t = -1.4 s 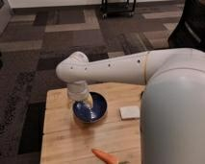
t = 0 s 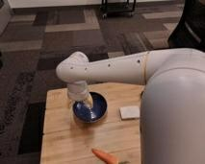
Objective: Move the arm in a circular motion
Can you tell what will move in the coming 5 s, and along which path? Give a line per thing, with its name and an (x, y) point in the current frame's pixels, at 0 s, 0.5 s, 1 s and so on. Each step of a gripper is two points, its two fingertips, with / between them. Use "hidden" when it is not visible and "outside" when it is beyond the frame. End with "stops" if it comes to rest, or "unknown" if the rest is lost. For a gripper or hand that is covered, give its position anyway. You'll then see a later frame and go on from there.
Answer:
robot's right gripper: (72, 108)/(92, 106) (72, 108)/(92, 106) (72, 108)/(92, 106) (71, 103)/(90, 100) (75, 86)/(94, 83) (99, 75)/(116, 74) (127, 80)/(144, 81) (135, 99)/(156, 101) (106, 127)/(130, 126) (60, 134)/(82, 121) (53, 104)/(68, 90)

